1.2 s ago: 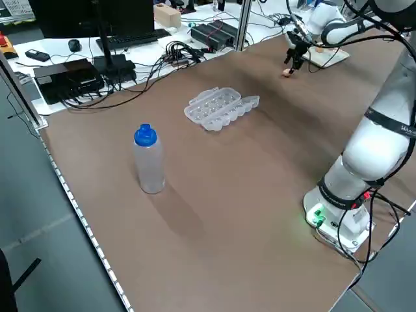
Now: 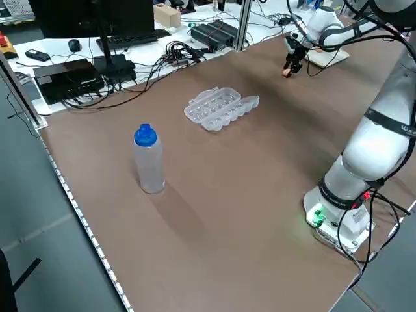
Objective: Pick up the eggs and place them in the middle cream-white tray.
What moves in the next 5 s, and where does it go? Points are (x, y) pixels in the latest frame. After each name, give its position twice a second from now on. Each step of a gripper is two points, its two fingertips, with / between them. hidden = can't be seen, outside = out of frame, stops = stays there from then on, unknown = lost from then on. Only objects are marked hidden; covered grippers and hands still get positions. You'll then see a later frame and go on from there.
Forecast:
brown egg: (287, 73) (287, 72) (289, 67) (291, 62) (295, 58) (303, 54) (312, 50) (314, 51) stops
black robot gripper: (284, 69)/(288, 76) (285, 71)/(287, 76) (288, 66)/(290, 71) (291, 61)/(292, 66) (295, 56)/(295, 62) (303, 52)/(304, 58) (312, 48)/(312, 53) (314, 49)/(314, 54) stops

